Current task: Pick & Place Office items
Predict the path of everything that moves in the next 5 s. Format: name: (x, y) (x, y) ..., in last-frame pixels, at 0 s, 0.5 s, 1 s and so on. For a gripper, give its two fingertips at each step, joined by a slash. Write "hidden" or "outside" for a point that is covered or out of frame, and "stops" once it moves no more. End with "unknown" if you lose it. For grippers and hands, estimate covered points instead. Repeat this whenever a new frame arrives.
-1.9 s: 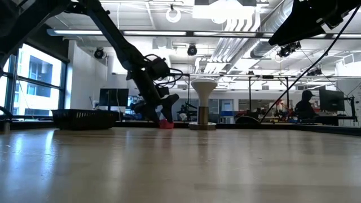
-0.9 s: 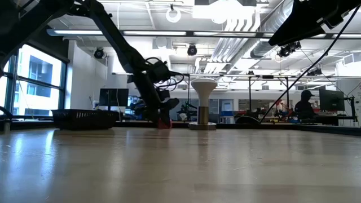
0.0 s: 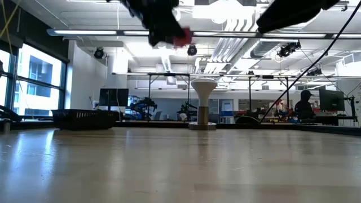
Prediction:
red tape roll: (182, 37) (190, 18) (195, 16) (196, 18) (194, 21) (194, 22) (193, 23) (211, 16) (285, 3) hidden hidden
robot's left gripper: (181, 50)/(183, 44) (193, 27)/(190, 16) (201, 24)/(200, 13) (201, 25)/(200, 15) (200, 27)/(198, 18) (199, 28)/(198, 19) (198, 30)/(196, 18) (188, 29)/(186, 22) (180, 43)/(176, 39) (179, 49)/(176, 46) (179, 50)/(175, 48)
robot's right gripper: (258, 26)/(260, 32) (235, 1)/(236, 14) outside/(208, 12) outside/(197, 12) (187, 4)/(188, 17) (188, 9)/(188, 17) (188, 10)/(189, 18) (203, 19)/(204, 25) outside outside outside

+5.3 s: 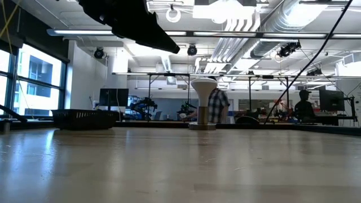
robot's left gripper: (179, 50)/(175, 47) (179, 50)/(176, 47) (178, 51)/(175, 48) (172, 44)/(167, 39) (155, 30)/(146, 21) (144, 4)/(143, 2) (126, 24)/(126, 24) (102, 23)/(102, 23) (93, 30)/(93, 30) (90, 47)/(90, 47) (82, 45)/(82, 45)
robot's right gripper: outside outside outside outside outside (292, 43)/(292, 43) (280, 31)/(280, 31) (280, 6)/(279, 6) (271, 37)/(271, 38) (273, 58)/(273, 58) (280, 57)/(280, 57)

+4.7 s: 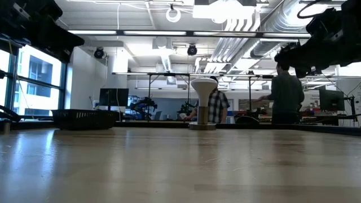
robot's left gripper: (84, 44)/(84, 44) (81, 48)/(81, 48) (82, 56)/(82, 56) (79, 52)/(79, 52) (80, 54)/(80, 54) (81, 54)/(81, 54) (84, 38)/(84, 38) (84, 37)/(84, 37) (84, 37)/(84, 37) (87, 49)/(87, 49) (87, 50)/(87, 50)
robot's right gripper: (275, 58)/(275, 58) (283, 54)/(283, 55) (286, 58)/(285, 58) stops

